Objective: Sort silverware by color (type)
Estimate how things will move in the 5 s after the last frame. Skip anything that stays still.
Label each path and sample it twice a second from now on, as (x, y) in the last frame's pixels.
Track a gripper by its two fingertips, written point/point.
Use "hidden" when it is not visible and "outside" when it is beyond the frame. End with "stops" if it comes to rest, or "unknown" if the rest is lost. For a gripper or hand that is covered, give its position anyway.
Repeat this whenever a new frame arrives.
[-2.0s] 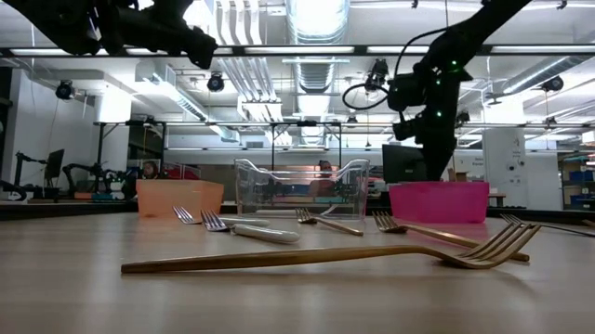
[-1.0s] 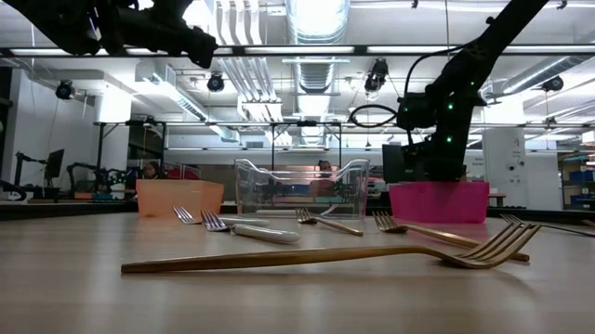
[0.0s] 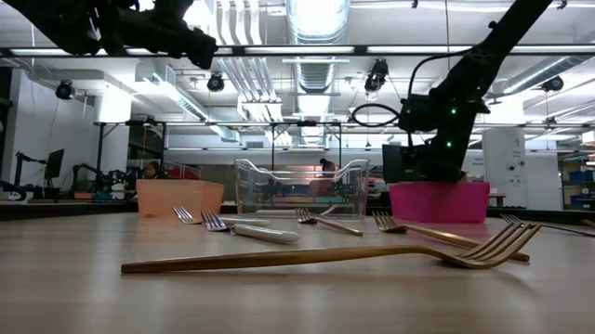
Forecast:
pink plastic bin: (439, 202) (438, 202) (438, 202) (437, 202) (437, 202) (437, 202) (437, 202) (437, 202) (432, 202) (425, 202) (425, 202)
robot's right gripper: (429, 216)/(431, 214) (430, 216)/(432, 215) (429, 215)/(429, 215) (421, 184)/(421, 184) (423, 197)/(423, 197) (423, 200)/(423, 200) (421, 210)/(423, 208) (429, 232)/(431, 231) (425, 219)/(425, 219) (416, 180)/(416, 180) (381, 138)/(381, 138)

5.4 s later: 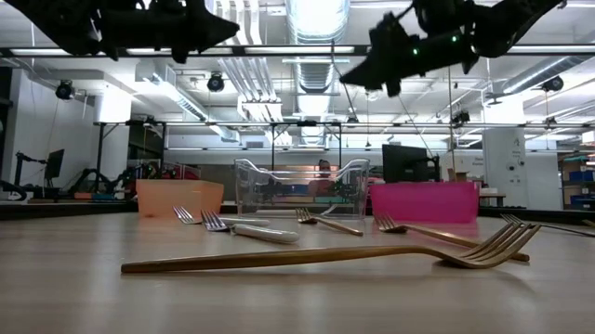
dark metal fork: (341, 77) (336, 57) (337, 51) (340, 53) (343, 55) (343, 57) (341, 58) (316, 67) (235, 109) (220, 129) (205, 149)
robot's left gripper: (237, 32)/(239, 29) (258, 15)/(260, 11) (291, 25)/(297, 15) (323, 32)/(331, 21) (338, 29)/(346, 18) (338, 38)/(338, 37) (337, 38)/(337, 38) (318, 50)/(318, 50) (249, 98)/(249, 98) (214, 141)/(214, 141) (211, 161)/(211, 161)
robot's right gripper: (339, 78)/(339, 78) (332, 53)/(332, 53) (334, 47)/(334, 47) (339, 53)/(340, 53) (339, 53)/(339, 53) (339, 54)/(340, 54) (336, 57)/(343, 61) (334, 58)/(345, 63) (335, 63)/(346, 67) (336, 68)/(347, 71) (338, 73)/(349, 76)

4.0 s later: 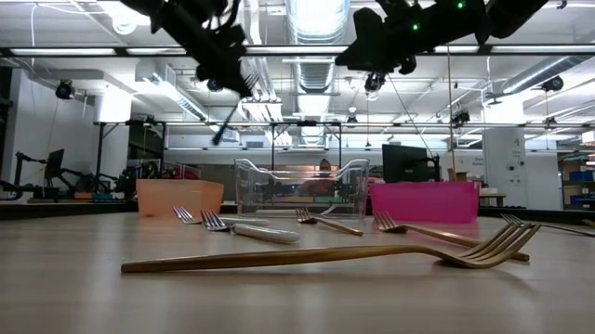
dark metal fork: (235, 109) (220, 129) (205, 149) (192, 165) hidden hidden hidden hidden hidden hidden hidden
robot's left gripper: (249, 98)/(249, 98) (214, 141)/(214, 141) (211, 161)/(211, 161) (210, 170)/(210, 170) (208, 171)/(209, 171) (212, 152)/(214, 151) (251, 86)/(252, 84) (249, 58)/(250, 55) (257, 63)/(258, 61) (258, 69)/(258, 66) (257, 70)/(257, 67)
robot's right gripper: (335, 63)/(346, 67) (336, 68)/(347, 71) (338, 73)/(349, 76) (338, 74)/(349, 77) (338, 75)/(349, 79) (340, 90)/(350, 98) (349, 101)/(360, 116) (400, 96)/(415, 116) outside outside outside

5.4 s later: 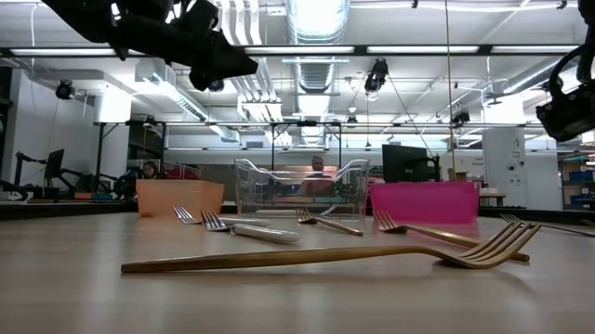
robot's right gripper: outside outside outside outside outside outside (541, 177)/(541, 178) outside outside outside outside

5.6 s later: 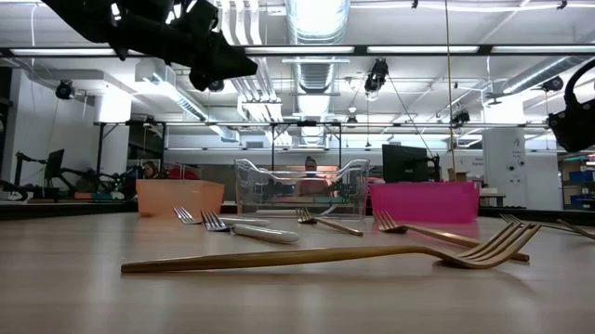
robot's right gripper: outside outside outside (593, 231)/outside outside outside outside outside outside outside outside

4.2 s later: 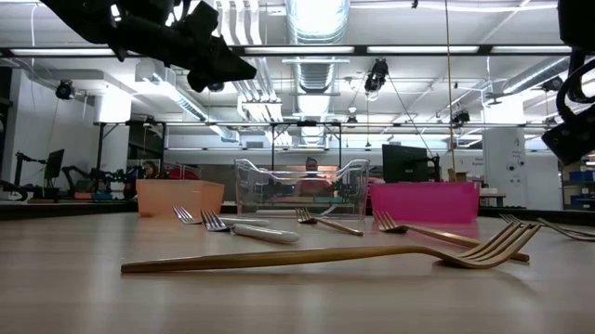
gold fork: (580, 235) (578, 235) (575, 236) (563, 232) (543, 226) (528, 193) (485, 161) (430, 135) (429, 141) (437, 150) (437, 158)
robot's right gripper: outside outside outside outside (574, 237)/(574, 237) (546, 195)/(546, 195) (483, 164)/(483, 164) (429, 137)/(429, 137) (431, 142)/(431, 142) (442, 151)/(442, 151) (438, 158)/(438, 158)

